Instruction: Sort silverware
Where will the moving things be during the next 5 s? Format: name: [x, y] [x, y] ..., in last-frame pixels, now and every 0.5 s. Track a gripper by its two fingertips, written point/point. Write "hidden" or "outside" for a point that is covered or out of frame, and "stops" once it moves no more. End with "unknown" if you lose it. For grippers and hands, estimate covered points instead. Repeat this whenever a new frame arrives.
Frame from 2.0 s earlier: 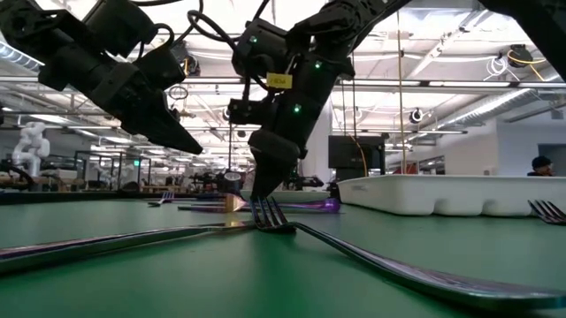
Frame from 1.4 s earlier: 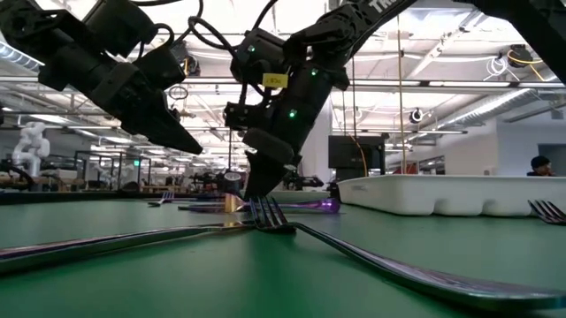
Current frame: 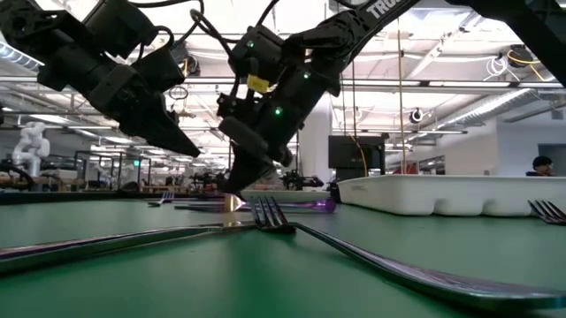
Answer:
iridescent table knife: [253, 210] [253, 210] [249, 210] [247, 209] [243, 209] [237, 209] stops
robot's left gripper: [199, 154]/[194, 150] [199, 154]/[194, 150] [199, 154]/[194, 150] [199, 154]/[194, 150] [199, 154]/[194, 150] [199, 154]/[194, 150] [198, 155]/[193, 151] [195, 159]/[190, 156] [195, 159]/[190, 156] [199, 158]/[195, 156] [191, 173]/[193, 171]
robot's right gripper: [227, 193]/[227, 193] [238, 204]/[244, 203] [230, 199]/[239, 199] [228, 215]/[238, 215] [234, 218]/[236, 218] [217, 208]/[217, 208] [226, 199]/[226, 199] [228, 201]/[228, 201] [242, 208]/[242, 208] [255, 208]/[255, 208] [246, 179]/[246, 179]

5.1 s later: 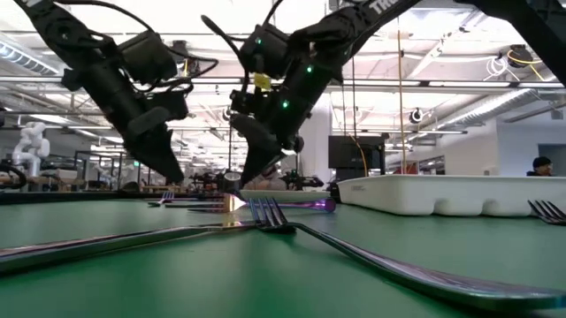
robot's left gripper: [181, 180]/[183, 179] [175, 184]/[176, 183] [171, 195]/[171, 195] [175, 207]/[175, 207] [176, 199]/[176, 199] [173, 195]/[173, 195] [172, 202]/[172, 202] [164, 211]/[164, 211] [162, 211]/[162, 211] [178, 189]/[178, 189] [180, 192]/[180, 192]
robot's right gripper: [244, 179]/[244, 179] [235, 172]/[235, 172] [231, 168]/[231, 168] [231, 168]/[231, 168] [238, 175]/[238, 175] [238, 175]/[238, 175] [238, 174]/[238, 174] [234, 176]/[234, 175] [236, 178]/[236, 176] [234, 174]/[234, 173] [231, 171]/[231, 170]

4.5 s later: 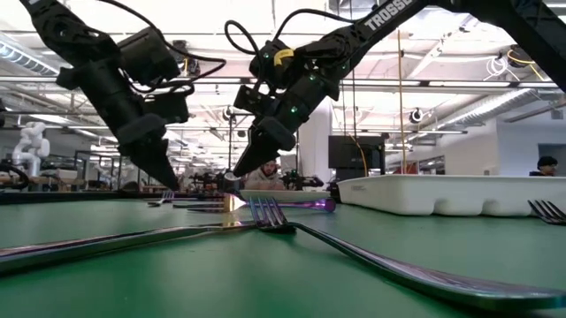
iridescent table knife: [235, 208] [235, 208] [235, 208] [235, 207] [234, 207] [232, 206] [230, 198] [227, 178] [234, 160] [282, 155] [330, 149]
robot's left gripper: [178, 189]/[178, 189] [180, 192]/[180, 192] [176, 204]/[176, 204] [169, 210]/[169, 210] [167, 211]/[167, 211] [167, 211]/[167, 211] [172, 202]/[173, 203] [189, 130]/[189, 128] [179, 127]/[179, 125] [181, 127]/[182, 125] [204, 99]/[204, 95]
robot's right gripper: [234, 174]/[234, 173] [231, 171]/[231, 170] [229, 169]/[229, 168] [234, 188]/[233, 187] [231, 197]/[231, 196] [238, 217]/[238, 216] [237, 218]/[237, 218] [231, 202]/[231, 202] [230, 151]/[229, 151] [316, 131]/[315, 131] [350, 132]/[349, 132]

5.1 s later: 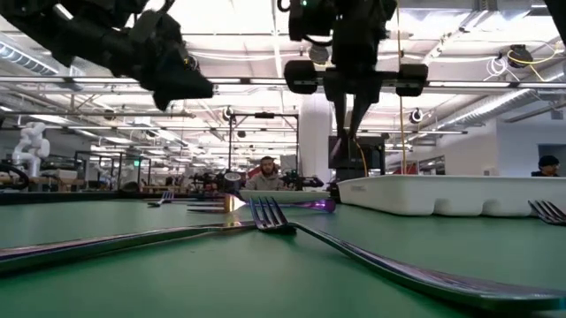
iridescent table knife: [340, 148] [322, 130] [305, 113] [296, 105] [296, 107] [303, 97] [310, 49] [320, 20] [329, 19] [330, 20] [350, 35]
robot's left gripper: [213, 94]/[213, 88] [262, 109]/[263, 99] [301, 106]/[302, 95] [303, 105]/[304, 93] [301, 109]/[301, 108] [301, 109]/[301, 108] [310, 70]/[310, 69] [327, 17]/[327, 16] [338, 30]/[338, 29] [336, 27]/[337, 26] [335, 35]/[337, 28]
robot's right gripper: [348, 137]/[347, 137] [339, 126]/[338, 125] [315, 98]/[314, 97] [308, 98]/[307, 98] [305, 98]/[303, 98] [318, 65]/[301, 58] [368, 40]/[362, 47] [342, 6]/[341, 20] [318, 2]/[319, 18] [321, 5]/[321, 15] [325, 11]/[325, 11]

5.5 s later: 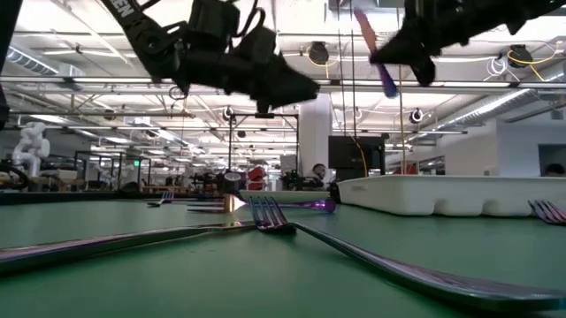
iridescent table knife: [376, 54] [431, 125] [470, 170] hidden hidden hidden hidden hidden hidden hidden hidden
robot's left gripper: [316, 91]/[319, 83] [302, 107]/[304, 101] [303, 95]/[305, 89] [305, 88]/[306, 81] [305, 88]/[306, 81] [263, 42]/[254, 29] [175, 113]/[165, 94] [151, 146]/[140, 131] [131, 137]/[125, 110] [128, 120]/[133, 82] [189, 130]/[204, 111]
robot's right gripper: [368, 60]/[368, 60] [442, 144]/[442, 144] [466, 185]/[466, 185] [463, 196]/[465, 197] [447, 180]/[457, 185] [378, 89]/[382, 100] [346, 62]/[344, 76] [315, 89]/[314, 101] [318, 86]/[316, 98] [345, 63]/[338, 79] [362, 48]/[352, 67]

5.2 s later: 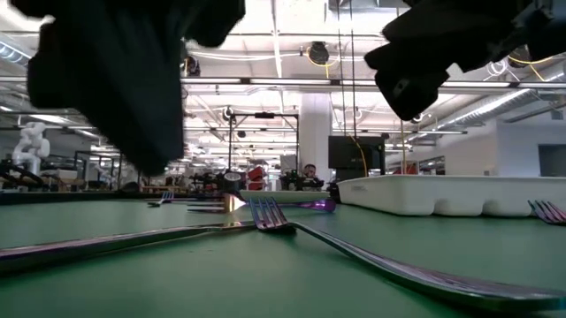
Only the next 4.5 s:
shiny metal table knife: [131, 241] [131, 241] [131, 241] [130, 242] [126, 236] [124, 225] [133, 226] [144, 226] stops
robot's left gripper: [163, 173]/[177, 160] [157, 213]/[172, 206] [169, 212]/[181, 206] [165, 241]/[178, 238] [125, 236]/[131, 242] [141, 228]/[145, 235] [165, 230]/[165, 230] [171, 224]/[171, 225] [172, 193]/[185, 196] [163, 209]/[177, 213]
robot's right gripper: [382, 37]/[368, 59] [392, 30]/[376, 53] [391, 29]/[375, 52] [385, 33]/[371, 55] [385, 32]/[370, 54] [386, 32]/[371, 54] [386, 32]/[372, 54] [386, 34]/[372, 56] [388, 39]/[374, 60] [390, 46]/[376, 67]

